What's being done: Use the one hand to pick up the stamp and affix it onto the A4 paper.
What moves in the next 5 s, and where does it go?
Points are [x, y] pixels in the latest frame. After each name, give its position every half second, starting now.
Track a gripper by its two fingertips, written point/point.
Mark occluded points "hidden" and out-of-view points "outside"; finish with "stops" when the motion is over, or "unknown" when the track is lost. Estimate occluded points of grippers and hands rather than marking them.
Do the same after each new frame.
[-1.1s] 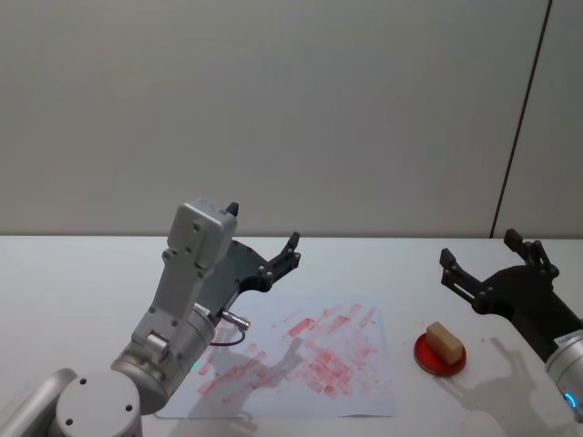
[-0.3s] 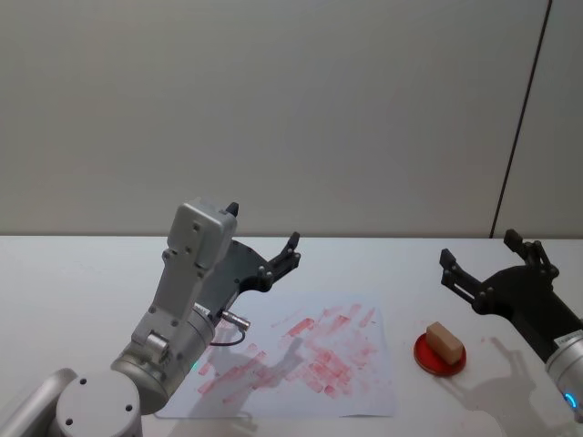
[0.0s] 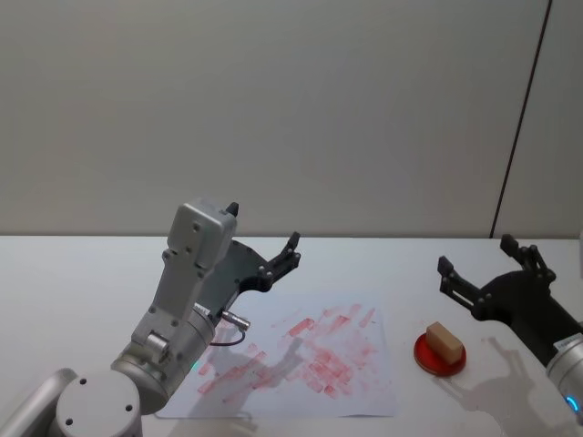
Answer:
wooden block stamp: [445, 343] [445, 343] [445, 343] [445, 343] [445, 343] [440, 331] [419, 322] [398, 338] [382, 365] [383, 381] [383, 383]
robot's right gripper: [444, 263]/[502, 240] [440, 296]/[493, 270] [433, 330]/[482, 301] [425, 348]/[471, 320] [432, 349]/[457, 334] [438, 337]/[448, 331] [416, 322]/[427, 315] [389, 343]/[399, 335] [378, 370]/[388, 361] [381, 389]/[390, 379] [381, 392]/[391, 382]

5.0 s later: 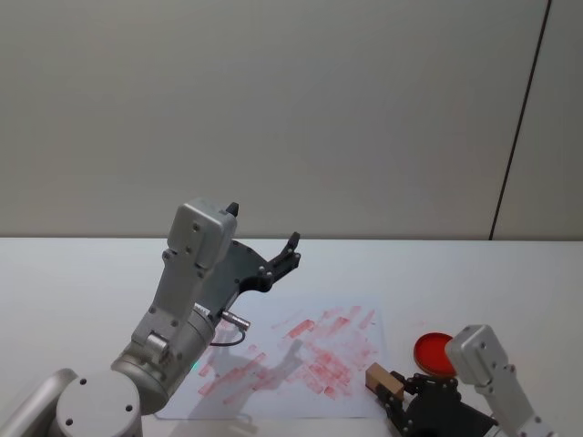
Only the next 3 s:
wooden block stamp: [383, 383] [406, 356] [428, 329] [444, 319] [450, 335] [449, 343] [449, 343]
robot's right gripper: [381, 392]/[391, 382] [394, 346]/[404, 338] [425, 312]/[436, 306] [442, 323]/[453, 316] [446, 337]/[457, 331] [439, 347]/[461, 333] [426, 322]/[473, 297]

